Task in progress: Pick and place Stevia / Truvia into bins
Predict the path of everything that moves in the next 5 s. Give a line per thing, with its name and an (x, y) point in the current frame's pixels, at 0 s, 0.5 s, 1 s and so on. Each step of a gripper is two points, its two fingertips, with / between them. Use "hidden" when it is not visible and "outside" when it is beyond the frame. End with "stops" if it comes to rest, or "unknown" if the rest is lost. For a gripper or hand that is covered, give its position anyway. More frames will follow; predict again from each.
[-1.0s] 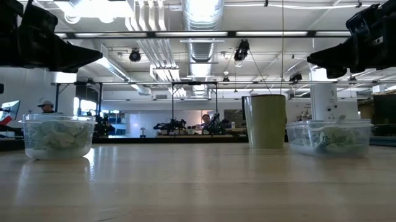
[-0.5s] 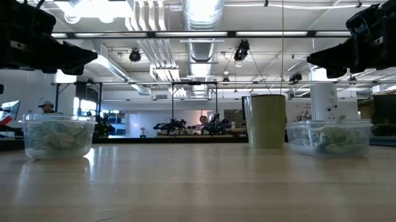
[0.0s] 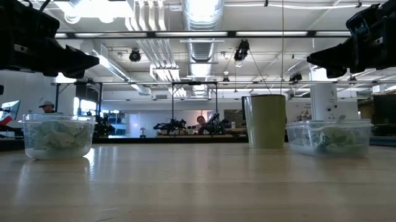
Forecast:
robot's left gripper: (96, 68)/(92, 68) (95, 68)/(91, 67) (90, 59)/(86, 58) (92, 56)/(88, 55) stops

